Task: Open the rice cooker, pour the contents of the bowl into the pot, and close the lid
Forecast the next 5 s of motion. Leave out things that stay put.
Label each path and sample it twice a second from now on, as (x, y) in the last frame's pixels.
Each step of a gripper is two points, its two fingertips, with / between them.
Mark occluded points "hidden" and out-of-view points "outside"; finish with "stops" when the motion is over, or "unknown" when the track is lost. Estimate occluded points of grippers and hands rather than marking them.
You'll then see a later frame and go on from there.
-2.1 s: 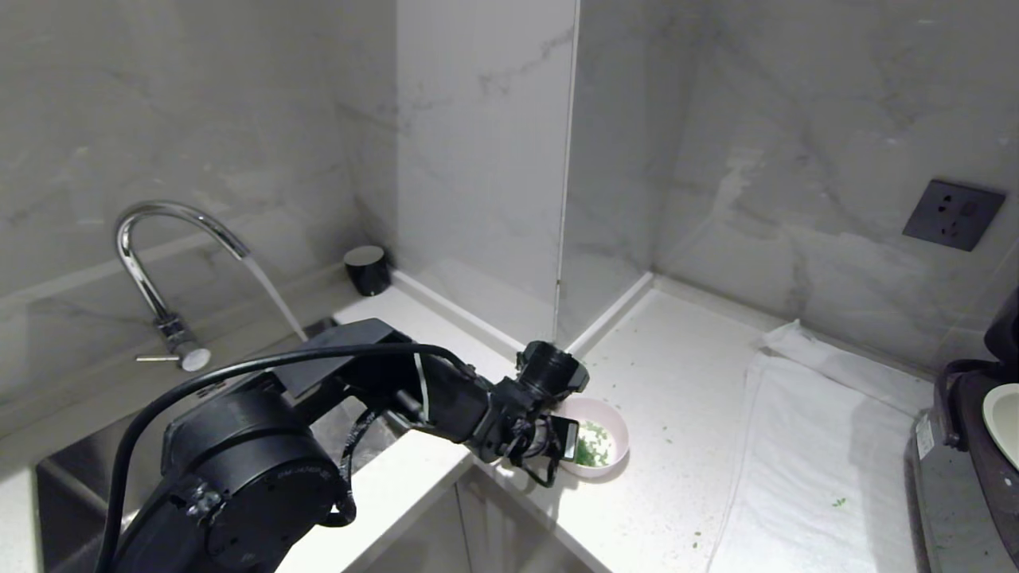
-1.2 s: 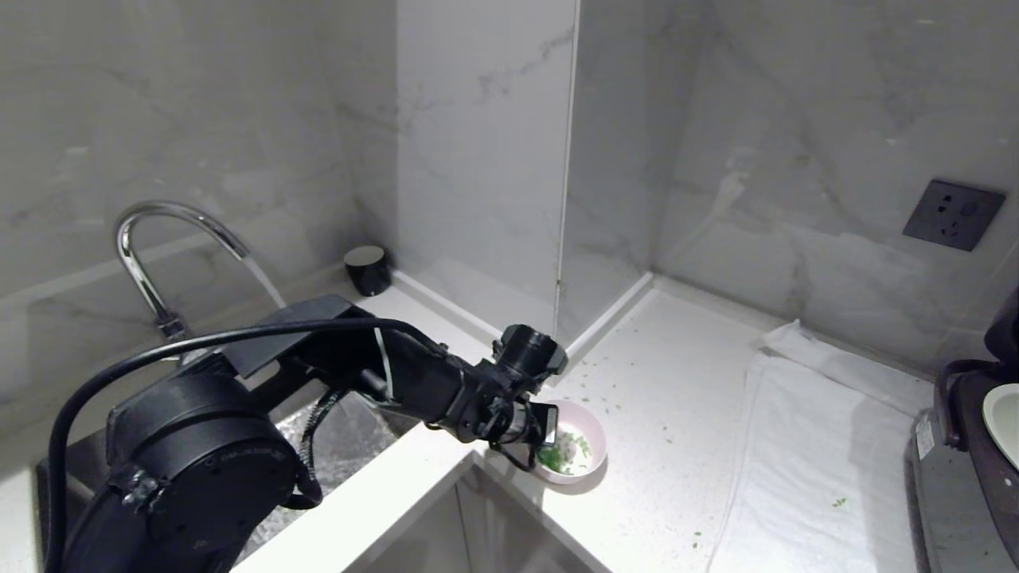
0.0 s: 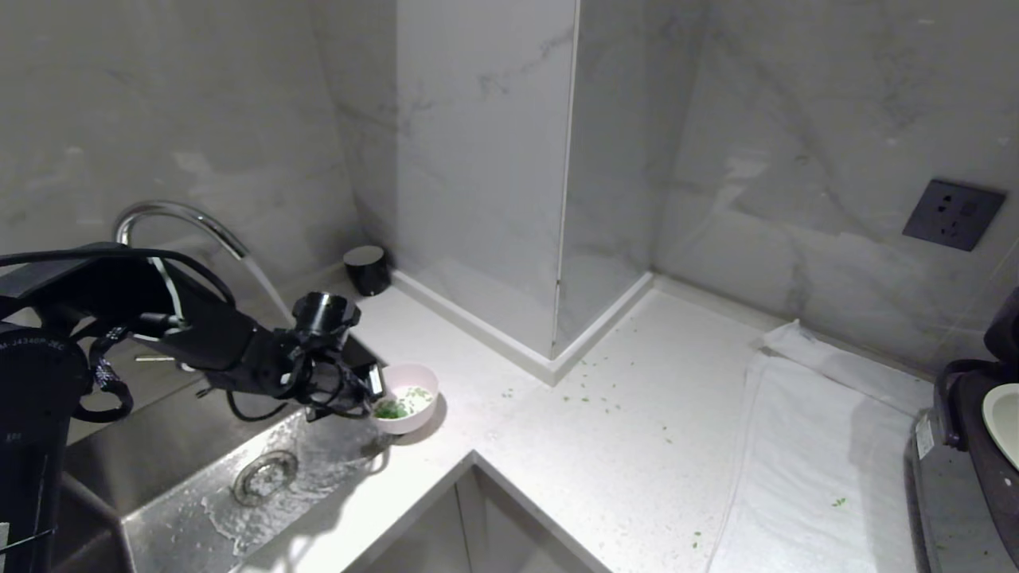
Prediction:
pink bowl: (403, 399) (336, 394) (310, 388) (306, 373) (303, 367) (300, 363) stops
robot's left gripper: (371, 403)/(374, 402) (304, 405)/(307, 404) (278, 400)/(280, 399) (276, 385)/(278, 383) (274, 378)/(277, 376) (270, 375)/(273, 374) stops

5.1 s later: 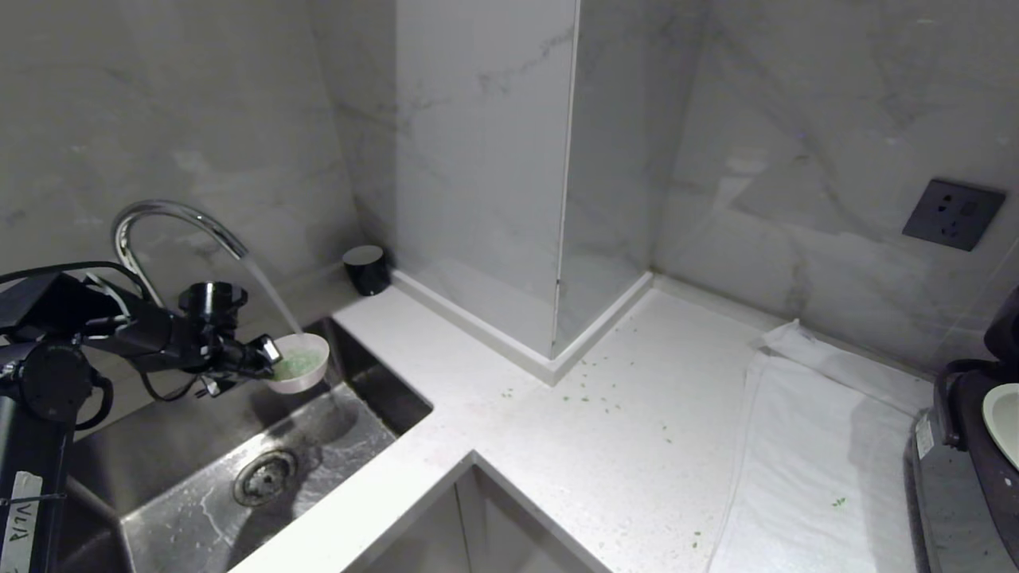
pink bowl: (295, 363) (295, 366) (314, 381) (351, 377) (401, 381) (450, 386) (506, 399) (553, 425) (583, 446) (602, 452) (613, 455)
robot's left gripper: (265, 372)/(267, 371) (265, 374)/(267, 373) (282, 394)/(284, 393) (320, 386)/(322, 384) (374, 383)/(377, 382) (421, 385)/(423, 384) (477, 395)/(480, 394) (519, 415)/(521, 414) (551, 441)/(554, 440) (568, 440)/(571, 440) (582, 443)/(585, 443)

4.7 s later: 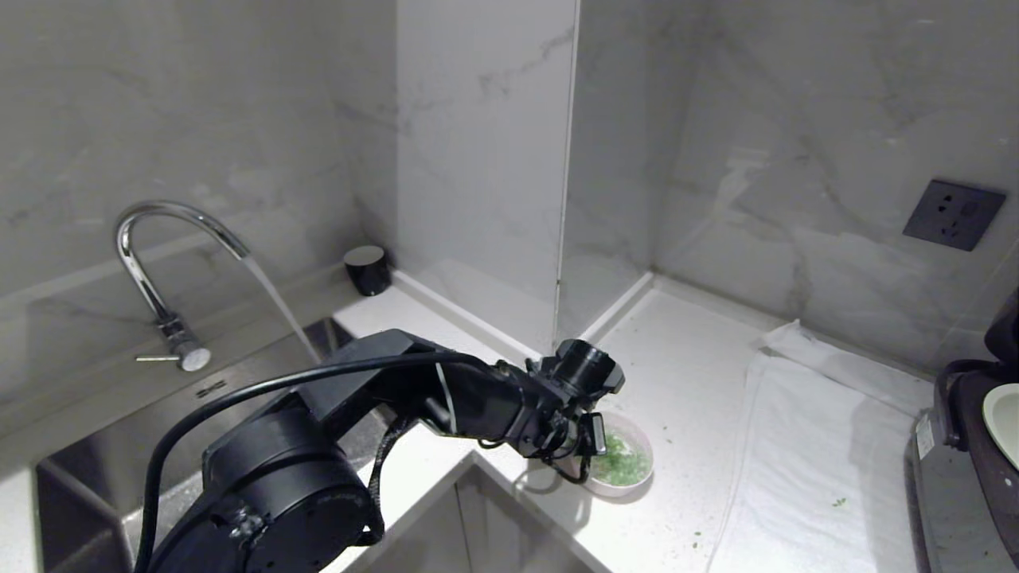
robot's left gripper: (575, 443)/(578, 443) (583, 447)/(586, 447) (567, 448)/(605, 447) (549, 409)/(606, 402) (472, 389)/(536, 374) (383, 395)/(435, 378) (312, 386)/(315, 385) (243, 381)/(245, 380) (192, 377)/(194, 376) (171, 376)/(174, 375) (165, 371)/(167, 370)

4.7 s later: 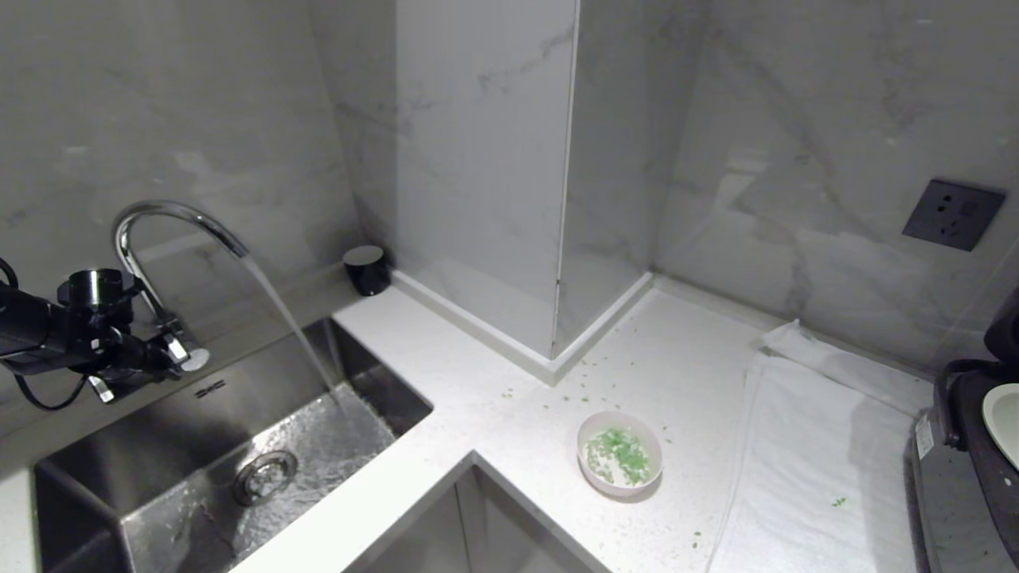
robot's left gripper: (167, 376)/(169, 374) (165, 368)/(167, 367) (161, 364)/(163, 362) (159, 361)/(161, 360) (153, 360)/(155, 358) (150, 356)/(152, 355) (159, 361)/(161, 359) (200, 356)/(202, 355) (238, 354)/(240, 353) (306, 342)/(308, 341) (334, 322)/(336, 321)

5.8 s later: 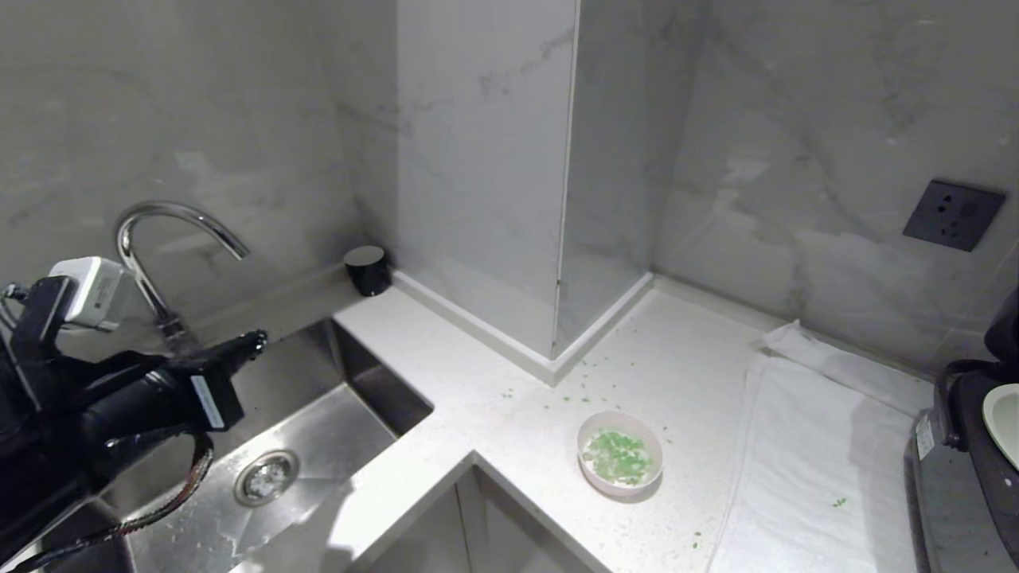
pink bowl: (619, 455) (619, 455) (619, 455) (619, 455) (619, 455) (614, 437) (606, 411) (586, 406) (445, 416) (275, 466) (203, 488)
chrome faucet handle: (172, 355) (172, 355) (172, 355) (172, 355) (172, 355) (182, 345) (196, 330) (172, 335) hidden hidden hidden
robot's left gripper: (258, 342)/(261, 342) (129, 382)/(133, 382) outside outside outside stops

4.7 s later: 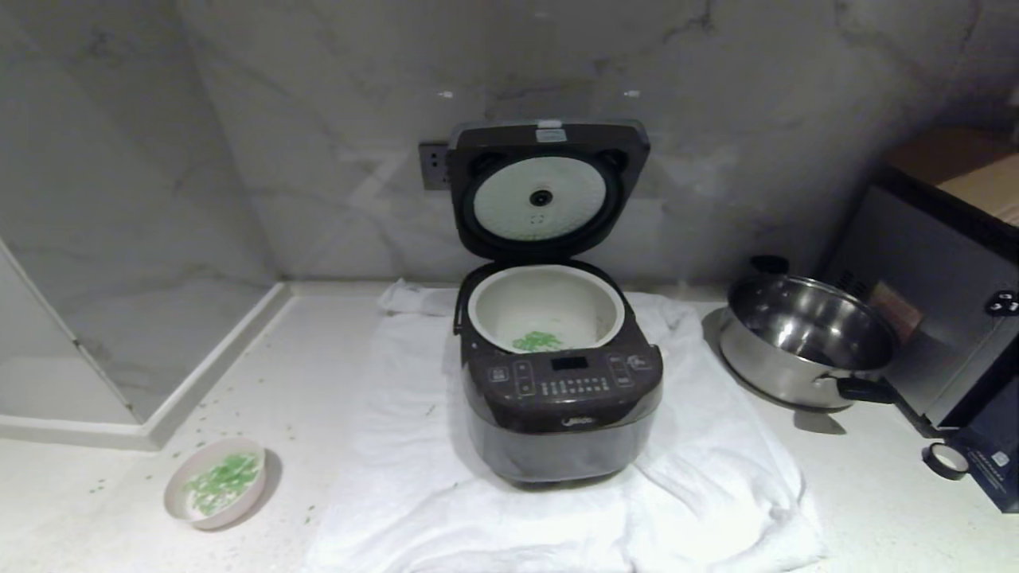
pink bowl: (217, 485) (197, 489) (197, 489) (175, 520) (161, 540) stops
robot's left gripper: outside outside outside outside outside outside (29, 538)/(34, 539) (111, 439)/(115, 438) (110, 501)/(114, 500) (88, 528)/(92, 527) (93, 546)/(97, 545)

